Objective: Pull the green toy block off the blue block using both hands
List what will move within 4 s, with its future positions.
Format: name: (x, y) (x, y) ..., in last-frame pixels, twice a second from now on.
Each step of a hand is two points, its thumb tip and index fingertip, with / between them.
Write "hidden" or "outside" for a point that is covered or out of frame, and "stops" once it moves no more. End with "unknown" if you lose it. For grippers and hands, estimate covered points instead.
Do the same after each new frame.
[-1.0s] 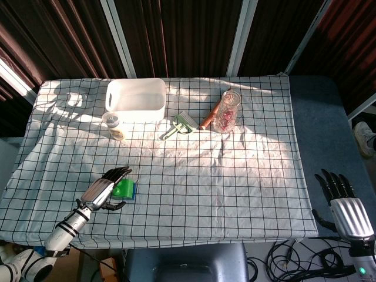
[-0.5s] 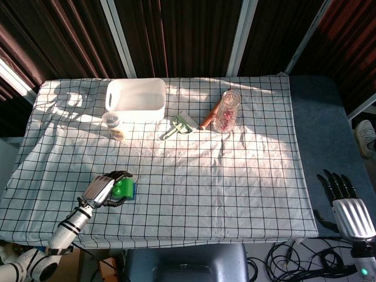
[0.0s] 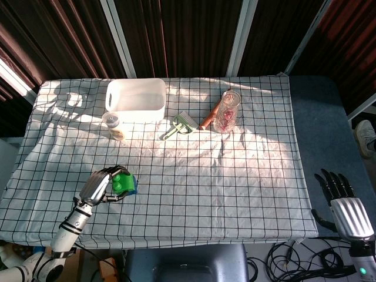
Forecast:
green toy block: (123, 183) (133, 184) (150, 181) (155, 182) (158, 182) (157, 181) (145, 174) (132, 175) (126, 178)
blue toy block: (129, 186) (143, 188) (159, 184) (165, 186) (168, 186) (169, 185) (181, 180) (215, 172) (233, 166)
left robot hand: (127, 192)/(130, 175) (135, 194)/(137, 175) (152, 192)/(155, 172) (158, 193)/(161, 173) (161, 194)/(164, 174) (160, 193)/(163, 173) (148, 185)/(151, 165) (135, 184)/(137, 167) (132, 188)/(131, 163)
right robot hand: (313, 210)/(315, 174) (260, 202)/(256, 164) (204, 189)/(193, 155) (184, 197)/(172, 162) (173, 199)/(164, 166) (170, 197)/(165, 168) (182, 192)/(176, 167) (218, 183)/(210, 162) (237, 179)/(229, 154)

